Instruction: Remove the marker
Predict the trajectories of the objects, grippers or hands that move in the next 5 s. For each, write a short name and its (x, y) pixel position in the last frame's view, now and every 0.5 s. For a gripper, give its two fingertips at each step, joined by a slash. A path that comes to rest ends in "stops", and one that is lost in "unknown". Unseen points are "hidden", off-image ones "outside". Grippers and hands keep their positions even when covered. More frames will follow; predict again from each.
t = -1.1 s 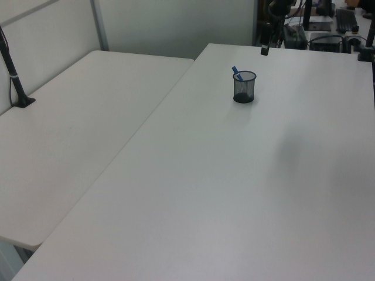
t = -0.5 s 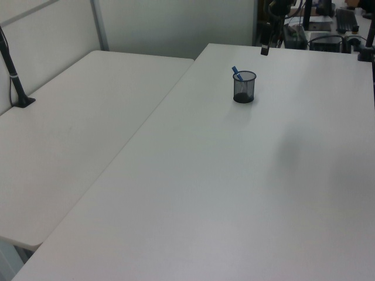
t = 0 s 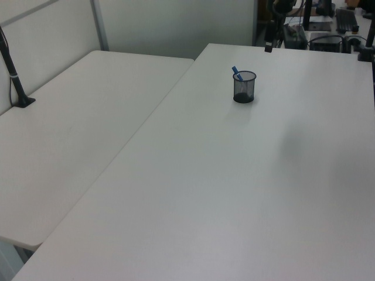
blue and white marker: (242, 82) (242, 82) (242, 82) (242, 82) (241, 79) (242, 59) (269, 55) (283, 96) (278, 115) (277, 119) (277, 119)
gripper: (275, 39)/(268, 51) (273, 33)/(267, 45) (251, 55)/(237, 63) (241, 64)/(229, 70) (234, 68)/(231, 69) (235, 40)/(231, 41) (258, 40)/(255, 41) (265, 93)/(263, 95) (261, 108)/(258, 111) (263, 100)/(254, 110) (272, 51)/(261, 60)

